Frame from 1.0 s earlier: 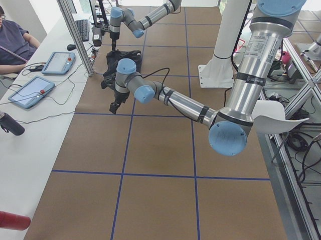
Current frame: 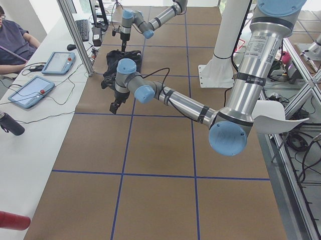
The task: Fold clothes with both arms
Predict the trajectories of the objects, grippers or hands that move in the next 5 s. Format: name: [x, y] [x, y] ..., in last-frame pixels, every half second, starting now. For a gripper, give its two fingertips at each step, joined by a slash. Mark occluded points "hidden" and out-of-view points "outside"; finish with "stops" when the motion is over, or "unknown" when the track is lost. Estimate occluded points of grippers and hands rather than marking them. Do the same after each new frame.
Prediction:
robot's right gripper: [123, 55]/[124, 51] [125, 57]/[126, 55] [126, 58]/[127, 56] [127, 58]/[128, 56] [127, 58]/[127, 58] [123, 53]/[123, 53] [115, 50]/[115, 50] [111, 49]/[111, 49] [109, 50]/[110, 47] [110, 42]/[112, 37] [125, 34]/[125, 30]

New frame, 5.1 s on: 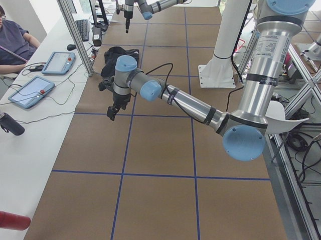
robot's left gripper: [113, 119]/[123, 110] [112, 137]/[125, 127] [128, 163]/[138, 149] [147, 176]/[154, 159] [159, 174]/[164, 156] [161, 178]/[166, 160] [160, 177]/[165, 159] [159, 176]/[164, 158] stops
robot's right gripper: [127, 33]/[127, 29] [139, 21]/[138, 17] [157, 8]/[156, 4] [173, 6]/[172, 2] stops

